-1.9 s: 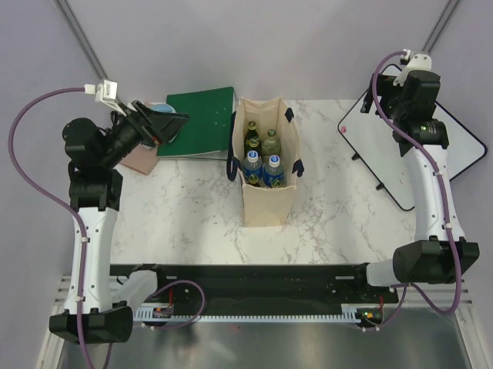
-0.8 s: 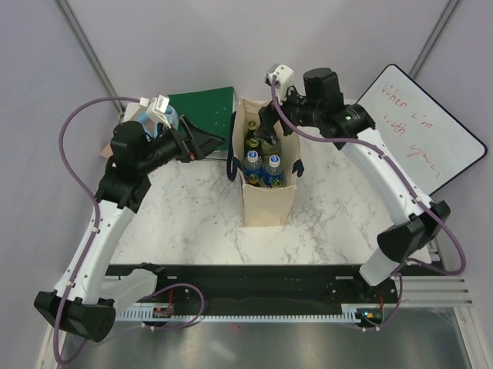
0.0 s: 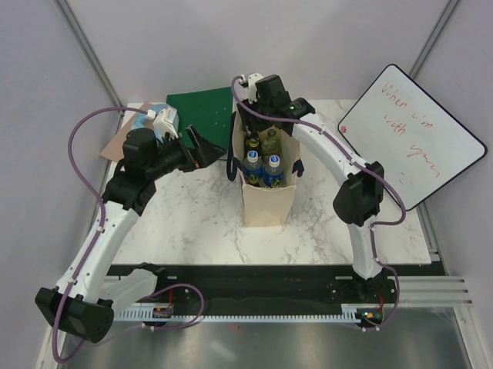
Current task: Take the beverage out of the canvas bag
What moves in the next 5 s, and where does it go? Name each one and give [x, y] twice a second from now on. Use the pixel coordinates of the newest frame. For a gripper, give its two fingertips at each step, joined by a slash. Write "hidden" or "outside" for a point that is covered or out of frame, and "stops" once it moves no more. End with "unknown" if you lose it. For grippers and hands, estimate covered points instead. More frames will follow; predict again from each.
green glass bottle: [251, 138] [251, 138] [251, 138] [251, 135] [257, 116] [288, 90] [331, 82] [326, 111] [318, 114] [315, 119] [315, 121]
robot's right gripper: [244, 129]/[258, 122] [245, 132]/[258, 125] [249, 129]/[253, 126] [248, 126]/[254, 122] [249, 90]/[255, 86] [272, 56]/[280, 52] [337, 53]/[345, 50] [329, 94]/[336, 92] [320, 91]/[327, 90] [318, 102]/[324, 100] [316, 93]/[340, 86]

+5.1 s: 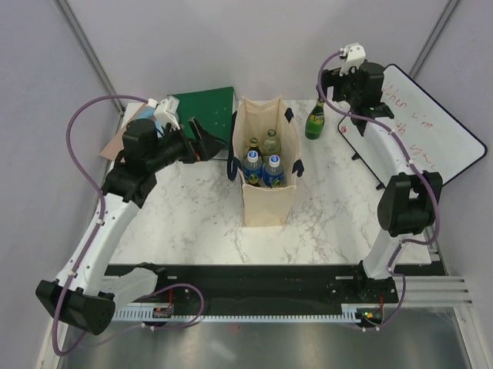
green glass bottle: [253, 155] [253, 155] [253, 155] [253, 155] [253, 155] [253, 155] [253, 155] [253, 151] [251, 134] [244, 120] [224, 114]
robot's left gripper: [207, 144]/[226, 142] [224, 133]/[244, 135] [254, 129]/[274, 137] [255, 127]/[272, 132] [249, 136]/[265, 140] [248, 144]/[260, 148] [253, 143]/[257, 144] [252, 137]/[258, 140] [249, 115]/[256, 118] [239, 92]/[247, 95] [218, 78]/[227, 80]
robot's right gripper: [318, 87]/[343, 79] [318, 79]/[343, 73] [315, 100]/[337, 89] [329, 111]/[352, 103] [329, 114]/[351, 107] [329, 116]/[351, 110] [328, 118]/[350, 112] [328, 119]/[350, 113] [327, 119]/[348, 114] [326, 120]/[346, 114] [322, 122]/[341, 115]

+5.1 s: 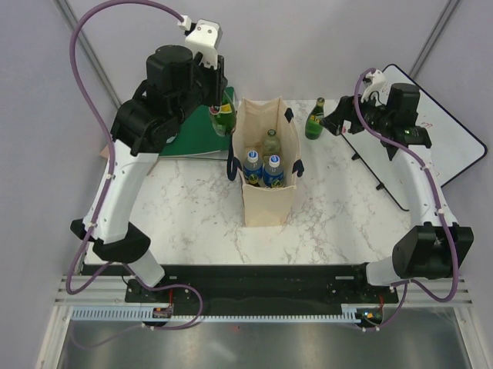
green glass bottle: [222, 113] [191, 124] [179, 160] [180, 163] [185, 164] stops
robot's left gripper: [216, 77]/[225, 80] [183, 91]/[192, 93] [167, 135]/[175, 135] [169, 139]/[176, 139] [177, 141]/[183, 141] [172, 139]/[188, 139] [160, 134]/[186, 128] [189, 145]/[204, 132] [204, 155]/[214, 139] stops
robot's right gripper: [322, 122]/[341, 115] [315, 122]/[333, 114] [309, 113]/[324, 107] [304, 114]/[318, 109] [301, 118]/[315, 114] [293, 128]/[307, 120] [281, 139]/[293, 120] [270, 157]/[280, 137] [270, 164]/[281, 146] [269, 166]/[276, 153] [272, 168]/[276, 160]

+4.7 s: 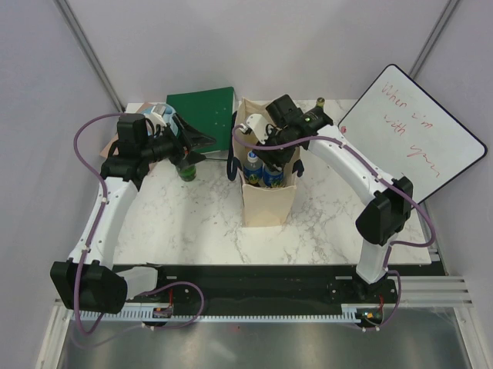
plastic bottle with blue label: [273, 178] [273, 175] [276, 161] [283, 135] [294, 114] [318, 104] [342, 110] [346, 134] [339, 143] stops
robot's left gripper: [205, 156]/[214, 141] [205, 156]/[214, 141] [204, 155]/[214, 140] [203, 154]/[213, 141] [204, 151]/[213, 138] [208, 144]/[218, 134] [218, 139]/[228, 131] [232, 134]/[244, 130] [236, 140]/[252, 139] [245, 140]/[263, 143] [252, 141]/[270, 147]
robot's right gripper: [271, 170]/[277, 157] [272, 168]/[276, 160] [278, 146]/[282, 138] [285, 125]/[290, 118] [299, 100]/[305, 93] [321, 90]/[328, 84] [345, 80]/[354, 74] [348, 122]/[356, 118] [342, 122]/[350, 119] [339, 123]/[348, 119] [339, 116]/[362, 105]

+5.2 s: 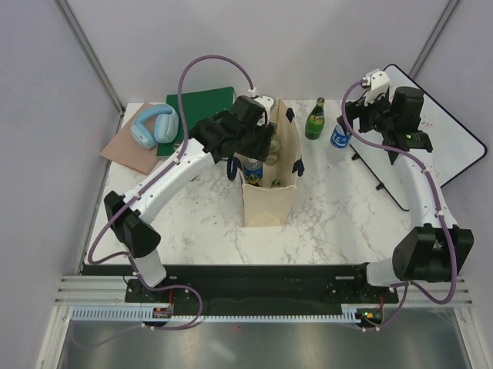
plastic bottle with blue label: [253, 172] [253, 172] [253, 172] [252, 165] [244, 141] [222, 134] [190, 146] [198, 171] [213, 165] stops
robot's left gripper: [251, 147]/[267, 153] [248, 152]/[262, 157] [249, 156]/[258, 160] [252, 152]/[259, 156] [235, 125]/[244, 129] [209, 111]/[219, 114] [179, 128]/[189, 130] [190, 157]/[198, 158] [208, 146]/[215, 147] [209, 146]/[217, 148] [195, 125]/[219, 129]
robot's right gripper: [339, 119]/[363, 108] [335, 130]/[358, 119] [335, 130]/[357, 120] [335, 131]/[358, 120] [334, 131]/[356, 121] [332, 132]/[354, 121] [331, 132]/[352, 120] [323, 136]/[342, 123] [318, 139]/[336, 126] [305, 140]/[321, 122] [267, 141]/[279, 122]

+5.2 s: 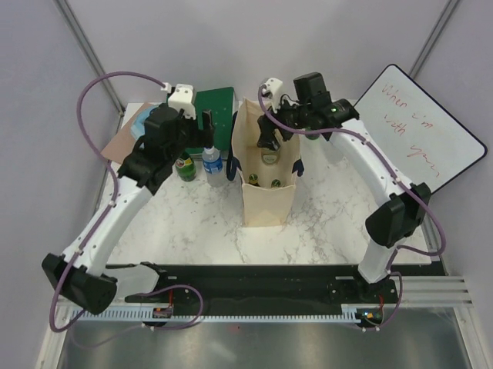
clear glass bottle: [270, 148] [270, 148] [270, 148] [270, 148] [271, 144] [273, 123] [286, 106] [315, 106] [324, 134] [314, 143] [313, 146]
robot's left gripper: [188, 123]/[213, 127] [182, 148]/[206, 150] [182, 149]/[207, 150] [183, 149]/[207, 150] [183, 150]/[207, 151] [191, 151]/[214, 154] [197, 152]/[219, 156] [205, 151]/[225, 156] [210, 146]/[230, 152] stops
robot's right gripper: [259, 144]/[271, 127] [257, 140]/[275, 129] [261, 138]/[276, 131] [266, 138]/[274, 134] [269, 136]/[274, 132] [271, 114]/[277, 108] [282, 95]/[288, 89] [328, 83]/[336, 79] [323, 120]/[330, 117] [312, 130]/[318, 127] [311, 132]/[317, 129]

